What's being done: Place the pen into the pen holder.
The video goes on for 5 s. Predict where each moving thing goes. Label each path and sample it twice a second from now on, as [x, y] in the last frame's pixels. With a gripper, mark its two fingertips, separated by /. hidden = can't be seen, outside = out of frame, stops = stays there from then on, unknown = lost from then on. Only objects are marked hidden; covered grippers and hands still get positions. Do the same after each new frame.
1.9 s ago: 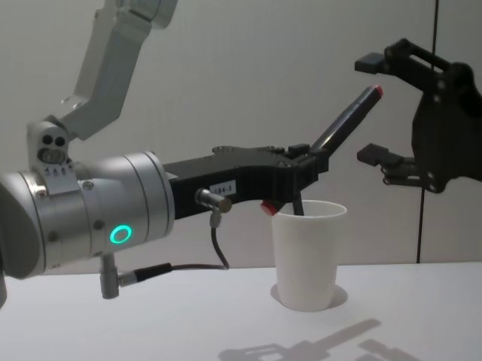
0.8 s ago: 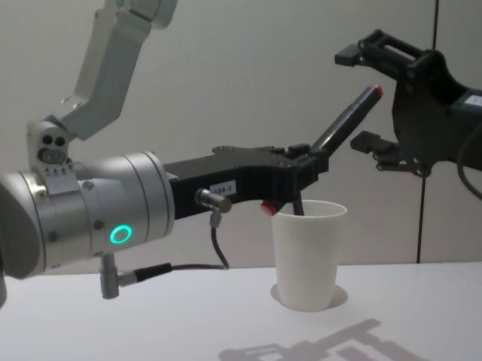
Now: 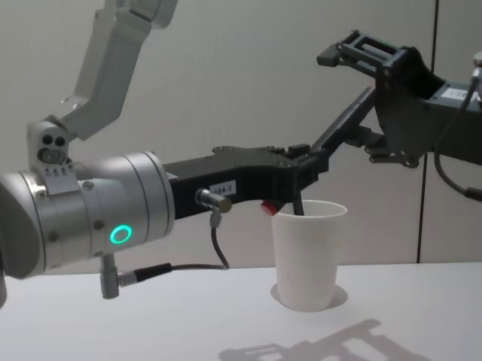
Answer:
black marker with red ends: [322, 149] [322, 149] [322, 149] [322, 149] [322, 147] [318, 143] [318, 143] [322, 143] [371, 138] [401, 121] [381, 117]
left gripper: [324, 159]/[306, 152] [324, 159]/[306, 152] [324, 159]/[306, 152] [324, 159]/[306, 152] [324, 158]/[306, 151] [329, 159]/[302, 151] [339, 163]/[293, 151] [352, 166]/[281, 150] stops
right gripper: [322, 60]/[343, 135] [317, 68]/[346, 141] [322, 76]/[352, 145] [325, 86]/[348, 138] [332, 101]/[343, 126] [333, 105]/[342, 122] [334, 105]/[344, 122] [337, 105]/[346, 122] [386, 103]/[396, 119] [412, 87]/[422, 102] [391, 80]/[401, 90]

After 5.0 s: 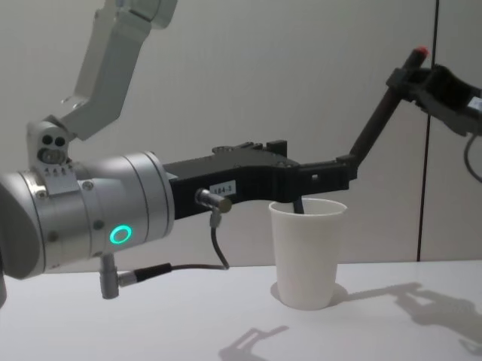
black marker with red ends: [381, 117] [352, 129] [332, 148] [320, 181] [313, 224] [319, 239] stops
left gripper: [352, 166]/[281, 150] [352, 166]/[281, 150] [352, 166]/[281, 150] [352, 166]/[281, 150] [352, 166]/[281, 150] [352, 166]/[281, 150] [352, 166]/[281, 150] [343, 169]/[273, 152] [312, 177]/[242, 157] [267, 183]/[197, 161] [245, 184]/[174, 160]
right gripper: [391, 80]/[401, 90] [355, 96]/[362, 99] [333, 115]/[339, 114] [315, 125]/[328, 125] [299, 131]/[326, 135] [295, 126]/[334, 135] [334, 106]/[378, 118] [372, 97]/[417, 111] [376, 125]/[425, 136] [388, 164]/[449, 166] [407, 190]/[473, 183]

